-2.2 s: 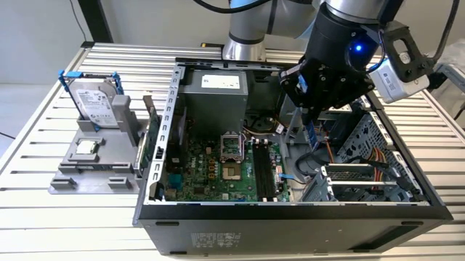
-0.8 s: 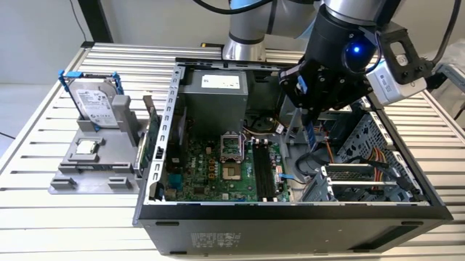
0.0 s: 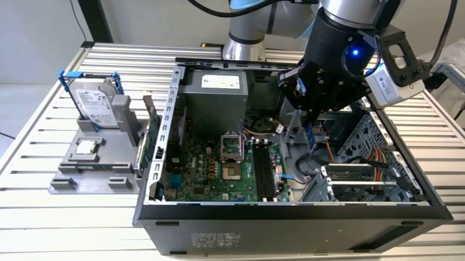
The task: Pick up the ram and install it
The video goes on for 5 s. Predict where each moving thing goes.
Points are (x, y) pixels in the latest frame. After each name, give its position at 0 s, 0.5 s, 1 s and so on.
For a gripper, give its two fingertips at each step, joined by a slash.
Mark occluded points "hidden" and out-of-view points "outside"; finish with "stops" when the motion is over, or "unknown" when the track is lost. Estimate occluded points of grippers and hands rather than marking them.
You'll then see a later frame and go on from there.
RAM stick: (309, 134) (308, 135) (307, 135) (307, 136) (304, 138) (303, 139) stops
gripper: (306, 123)/(306, 123) (306, 123)/(306, 123) (306, 123)/(306, 123) (304, 124)/(304, 124) (301, 126)/(301, 126) (300, 127)/(300, 127) stops

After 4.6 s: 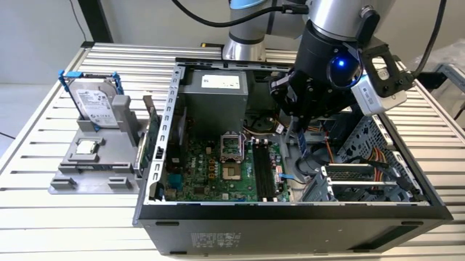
RAM stick: (302, 141) (301, 142) (300, 142) (300, 143) (300, 144) (298, 145) (297, 147) (296, 150) (295, 152) (294, 154) (293, 155)
gripper: (299, 129)/(299, 129) (298, 130)/(298, 130) (298, 130)/(298, 130) (298, 130)/(298, 130) (297, 131)/(297, 131) (296, 134)/(296, 134) (295, 136)/(295, 136) (294, 138)/(294, 138) (293, 140)/(293, 140) (292, 142)/(292, 142) (291, 144)/(291, 144)

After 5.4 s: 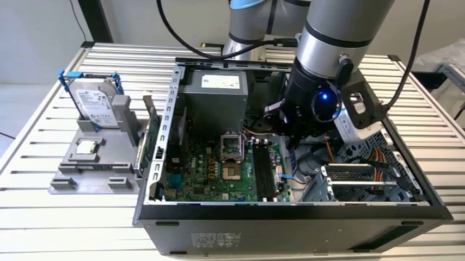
RAM stick: (292, 157) (291, 158) (290, 159) (288, 161) (287, 162) (286, 163) (285, 164) (284, 165) stops
gripper: (290, 146)/(290, 146) (289, 147)/(289, 147) (288, 149)/(288, 149) (287, 150)/(287, 150) (286, 152)/(286, 152) (285, 153)/(285, 153) (283, 155)/(283, 155) stops

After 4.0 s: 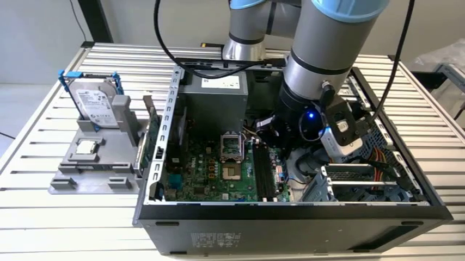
RAM stick: (283, 166) (283, 167) (282, 168) (281, 169) (280, 170) (279, 170) (279, 171) stops
gripper: (282, 156)/(282, 156) (282, 156)/(282, 156) (281, 158)/(281, 158) (280, 159)/(280, 159) (279, 160)/(279, 160) (279, 161)/(279, 161) (278, 162)/(278, 162) (277, 163)/(277, 163) (277, 163)/(277, 163) stops

